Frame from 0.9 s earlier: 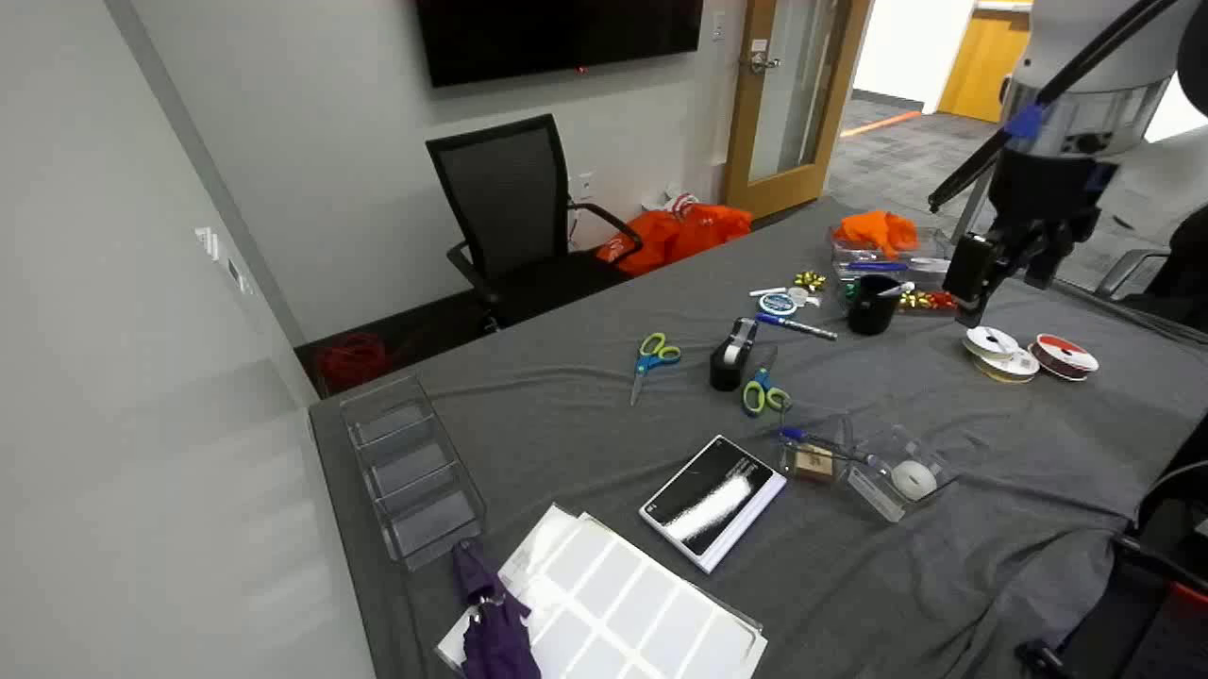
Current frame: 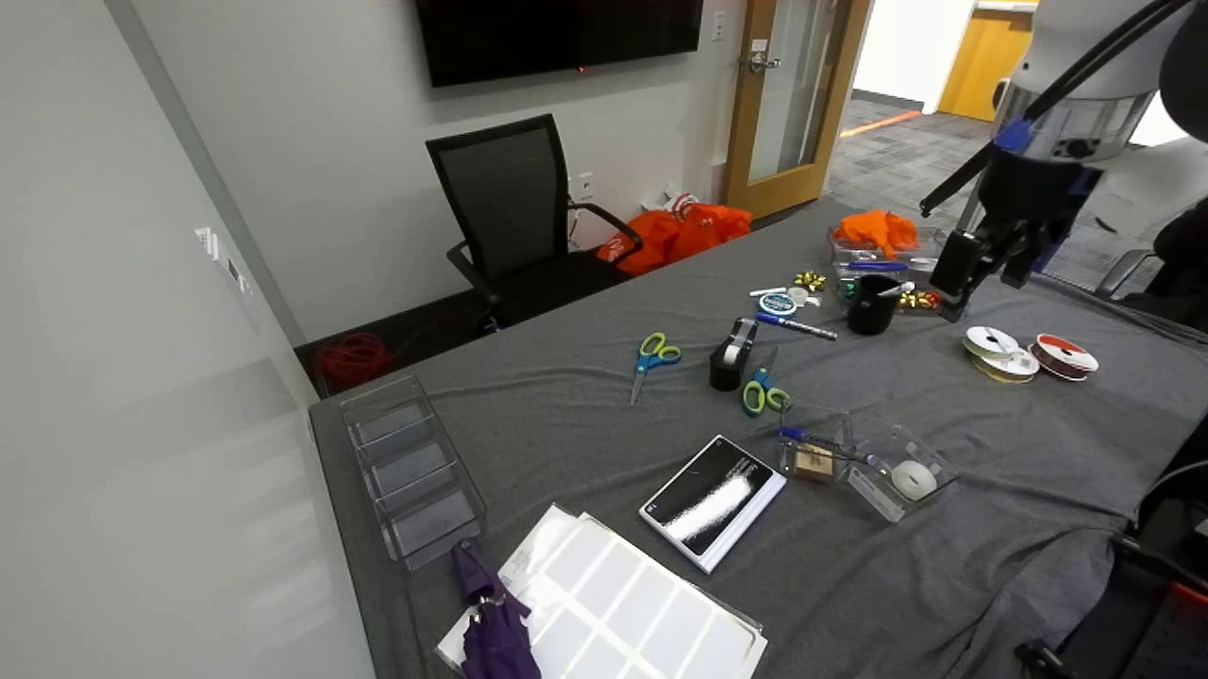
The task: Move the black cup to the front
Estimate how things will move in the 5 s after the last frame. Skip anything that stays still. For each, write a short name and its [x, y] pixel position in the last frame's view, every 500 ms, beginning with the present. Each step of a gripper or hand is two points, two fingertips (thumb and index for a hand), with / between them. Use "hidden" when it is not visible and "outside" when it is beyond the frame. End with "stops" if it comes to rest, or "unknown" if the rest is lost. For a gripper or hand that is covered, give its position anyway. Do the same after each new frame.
human hand: outside outside outside outside outside outside outside [1187, 234]/[1202, 245] [1193, 238]/[1204, 248] [1194, 198]/[1205, 208] [1186, 168]/[1203, 178]
gripper: [1007, 279]/[950, 311] [976, 277]/[928, 299] [957, 265]/[912, 273] [934, 222]/[891, 216] [923, 206]/[883, 201] [923, 208]/[883, 203] [922, 230]/[881, 226] [896, 266]/[854, 255] [850, 292]/[806, 277] [861, 304]/[816, 290] [866, 302]/[821, 288]

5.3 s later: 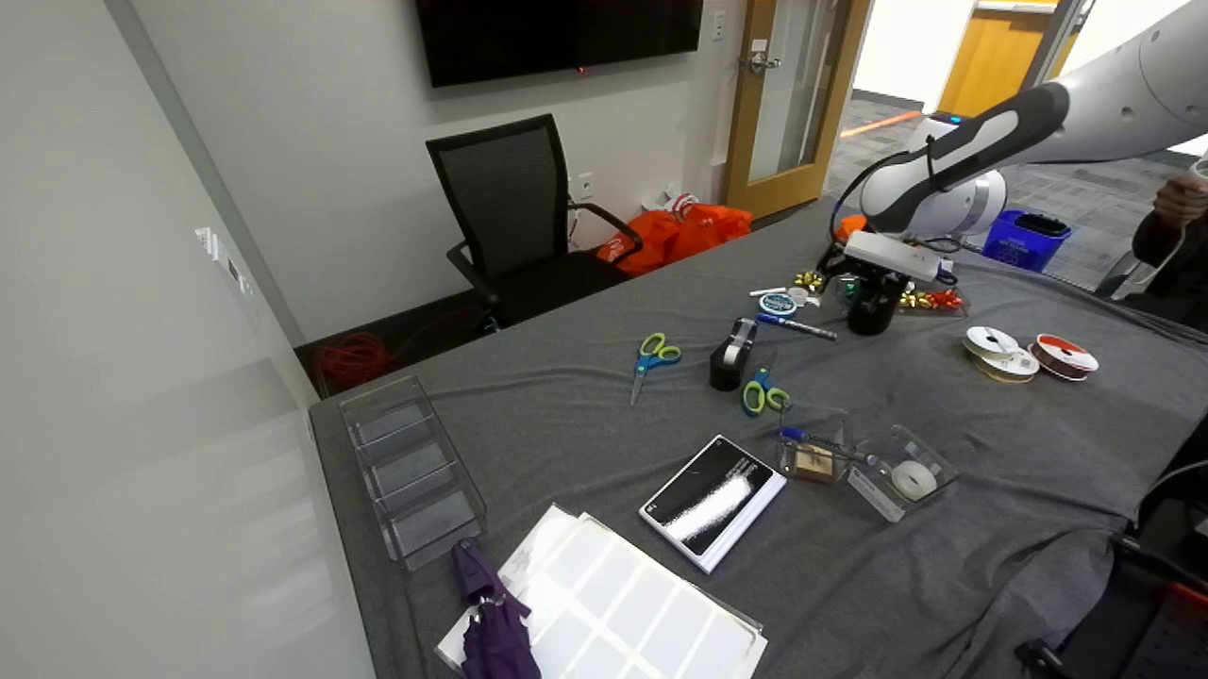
black cup: [872, 306] [872, 306] [871, 306] [870, 306] [872, 304] [874, 303] [889, 309] [943, 337] [997, 367] [1020, 385] [1020, 385]
gripper: [869, 307]/[825, 291] [876, 325]/[832, 307] [878, 334]/[836, 316] [863, 335]/[843, 325] [858, 332]/[850, 328] [859, 330]/[851, 326] [885, 337]/[876, 334] [956, 370]/[946, 369] [1036, 407]/[1027, 408] [1065, 407]/[1051, 415] [1073, 397]/[1047, 415]

